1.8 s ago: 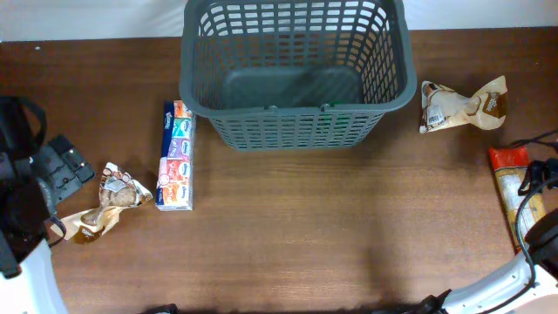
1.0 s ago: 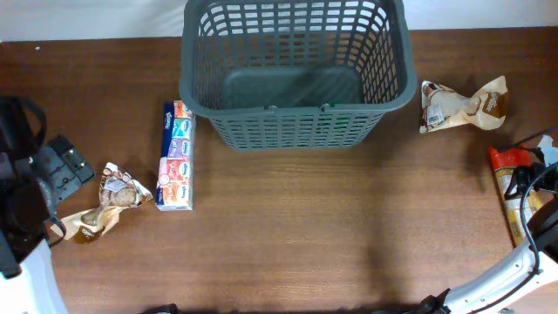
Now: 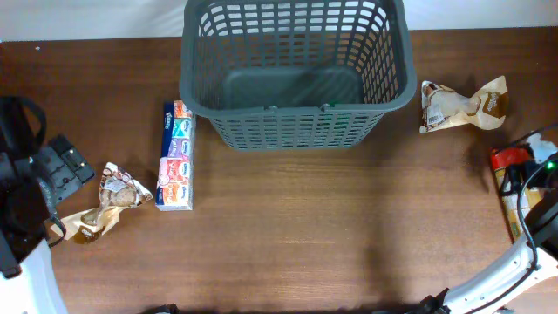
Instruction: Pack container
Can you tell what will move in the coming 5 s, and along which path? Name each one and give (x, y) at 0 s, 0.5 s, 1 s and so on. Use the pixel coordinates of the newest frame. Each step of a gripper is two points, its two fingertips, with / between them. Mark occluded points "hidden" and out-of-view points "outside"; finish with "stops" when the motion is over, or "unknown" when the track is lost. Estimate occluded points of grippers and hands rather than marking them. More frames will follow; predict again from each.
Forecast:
spaghetti pack with orange ends: (521, 201) (521, 201) (521, 199) (510, 136) (499, 73) (456, 13) (396, 9) (377, 10) (350, 22) (322, 42) (317, 63)
robot's right gripper: (504, 194)/(544, 197) (497, 202)/(536, 204) (513, 203)/(523, 204) (523, 198)/(525, 199) (529, 92)/(531, 93) outside outside outside (337, 13)/(338, 10) (318, 47)/(319, 44) (315, 64)/(315, 62)

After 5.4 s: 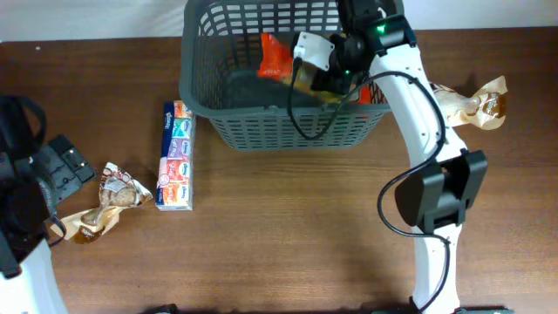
spaghetti pack with orange ends: (314, 74) (302, 97) stops
robot's right gripper: (313, 85)/(318, 65) (305, 80)/(320, 42) outside (510, 13)/outside (514, 18)/(540, 62) (467, 64)/(479, 102) (458, 71)/(472, 107) (470, 73)/(480, 109) (463, 88)/(474, 122) (464, 90)/(475, 123) (459, 97)/(470, 129)

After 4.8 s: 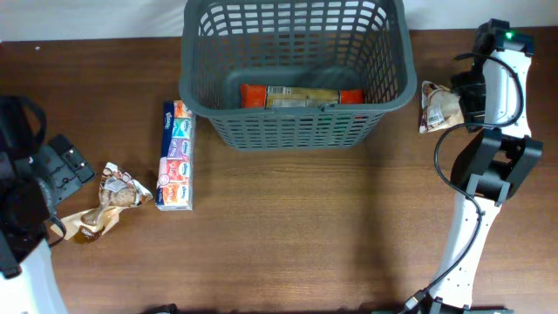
crumpled beige and brown bag: (464, 106) (463, 108) (463, 115) (464, 115) (465, 119) (468, 128) (469, 130) (467, 125) (467, 121) stops
robot's right gripper: (459, 98)/(470, 129) (456, 109)/(467, 139) (463, 119)/(472, 149) (464, 118)/(472, 148) (463, 125)/(470, 151) (465, 135)/(468, 147) (467, 145)/(467, 145) (477, 121)/(477, 122) (502, 48)/(516, 66) (476, 66)/(503, 96) (460, 93)/(486, 120)

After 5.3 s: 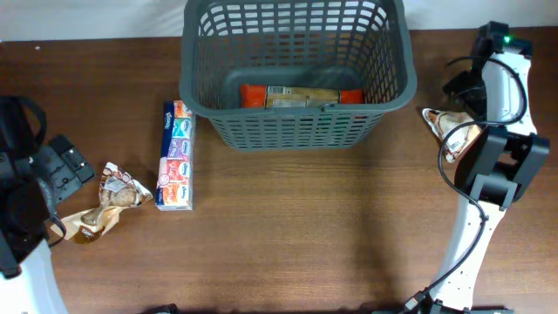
robot's right gripper: (454, 102)/(480, 128) (460, 106)/(485, 133) (456, 113)/(478, 134) (469, 122)/(470, 123) (470, 122)/(470, 122) (493, 85)/(493, 85) (487, 60)/(517, 90) (468, 92)/(497, 118) (459, 104)/(488, 128) (459, 113)/(475, 126) (468, 120)/(468, 121)

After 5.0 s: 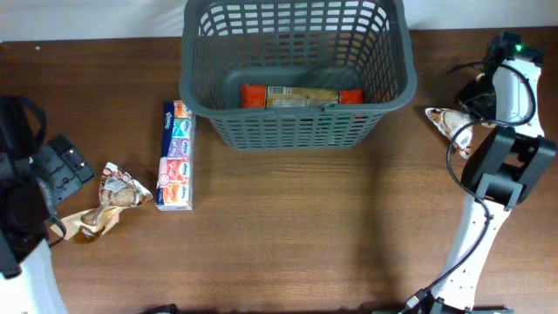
crumpled beige and brown bag: (469, 114) (498, 62) (453, 34) (375, 26) (342, 50) (336, 68) (323, 80) (304, 82) stops
robot's right gripper: (468, 120)/(469, 120) (507, 60)/(508, 60) outside outside (326, 30)/(326, 29) (322, 62)/(322, 62) (316, 81)/(327, 76) (303, 77)/(339, 63) (421, 6)/(473, 19) outside (535, 103)/outside

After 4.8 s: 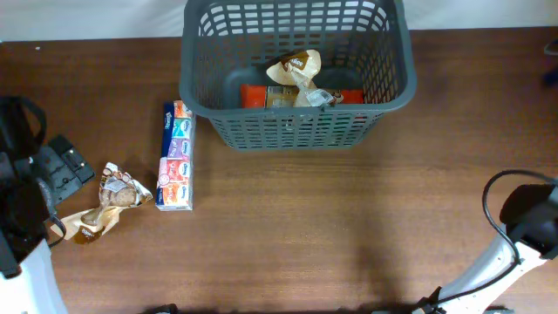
colourful tissue multipack: (176, 155) (176, 155) (176, 155) (176, 155) (176, 155) (176, 155) (177, 155) (180, 155) (181, 154) (100, 83) (195, 10)
robot's left gripper: (4, 205)/(67, 164) (9, 202)/(71, 161) (57, 163)/(110, 128) (77, 149)/(131, 128) (122, 140)/(167, 136) (160, 152)/(199, 152) (166, 155)/(204, 154) (177, 167)/(200, 167) (183, 164)/(188, 164) (105, 84)/(111, 82) outside
robot's right gripper: (544, 96)/outside (530, 105)/outside stops

